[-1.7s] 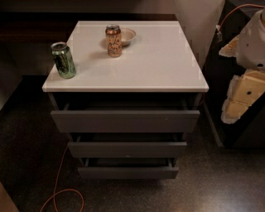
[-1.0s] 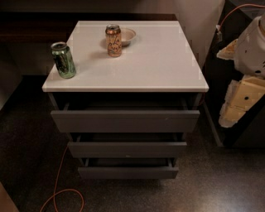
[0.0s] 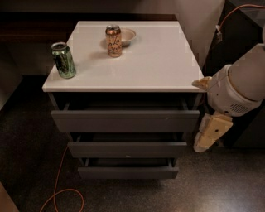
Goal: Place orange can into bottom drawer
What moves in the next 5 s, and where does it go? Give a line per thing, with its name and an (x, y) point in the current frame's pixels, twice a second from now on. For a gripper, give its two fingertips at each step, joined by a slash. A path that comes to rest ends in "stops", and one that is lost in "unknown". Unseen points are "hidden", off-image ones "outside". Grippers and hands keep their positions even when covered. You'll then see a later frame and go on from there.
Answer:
robot gripper: (193, 84)/(198, 150) (177, 97)/(181, 161) (168, 107)/(172, 169) (162, 115)/(167, 175) (156, 123)/(162, 181) (153, 140)/(158, 194) (150, 147)/(154, 197) (145, 155)/(152, 204) (143, 160)/(151, 208) (142, 163)/(151, 210) (141, 163)/(151, 206)

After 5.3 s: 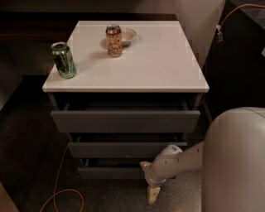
robot gripper: (140, 162)/(150, 203) (140, 162)/(150, 201) (140, 163)/(149, 199) (139, 164)/(147, 200) (139, 165)/(145, 199) (138, 163)/(143, 197) (137, 162)/(141, 195) (138, 161)/(141, 186) (139, 165)/(140, 176) (138, 166)/(140, 177) (138, 167)/(140, 178)

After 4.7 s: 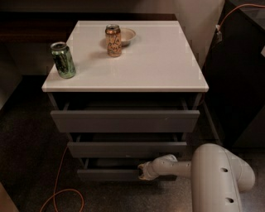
orange LaCroix can: (114, 41) (114, 41) (114, 41) (114, 39) (114, 36) (115, 28) (116, 26) stops
gray drawer: (128, 165) (128, 166) (128, 170) (127, 174) (127, 175) (127, 171) stops
robot gripper: (138, 166)/(140, 177) (138, 168)/(140, 178) (137, 174)/(139, 185) (136, 182)/(138, 193) (135, 190)/(137, 199) (135, 190)/(136, 199) (134, 190)/(136, 200) (134, 191)/(136, 200) (134, 193)/(135, 201) (133, 180)/(138, 205) (132, 168)/(141, 204)

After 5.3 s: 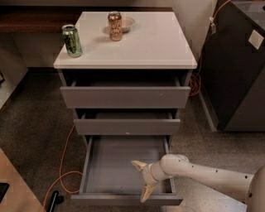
robot gripper: (132, 162)/(142, 202) (131, 153)/(142, 194) (131, 142)/(144, 187) (134, 133)/(145, 180) (137, 130)/(146, 178) (144, 117)/(149, 166) (147, 101)/(152, 150) (150, 82)/(154, 132) (153, 65)/(157, 116) (154, 54)/(158, 106) (154, 50)/(158, 103)

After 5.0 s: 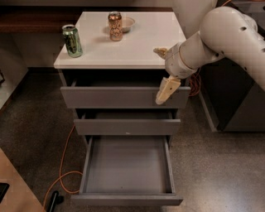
gray drawer: (127, 171) (127, 171) (127, 171) (127, 173) (128, 178) stops
robot gripper: (154, 50)/(158, 103) (152, 47)/(154, 98) (152, 41)/(145, 90) (150, 33)/(134, 80) (147, 24)/(121, 68) (144, 25)/(114, 62) (139, 26)/(108, 56) (133, 27)/(106, 49) (128, 29)/(108, 42) (127, 25)/(107, 38) (125, 22)/(106, 34)

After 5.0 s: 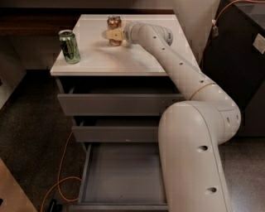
orange LaCroix can: (115, 31) (116, 30) (120, 28) (122, 25) (124, 21) (124, 22) (118, 30) (113, 38) (111, 41) (112, 48) (116, 58)
robot gripper: (125, 22)/(106, 34) (124, 21)/(106, 31) (122, 20)/(110, 26) (126, 16)/(112, 22) (131, 11)/(114, 19) (131, 11)/(113, 19) (125, 19)/(107, 28) (118, 27)/(101, 36) (116, 30)/(99, 39) (116, 36)/(100, 46) (119, 46)/(104, 57)

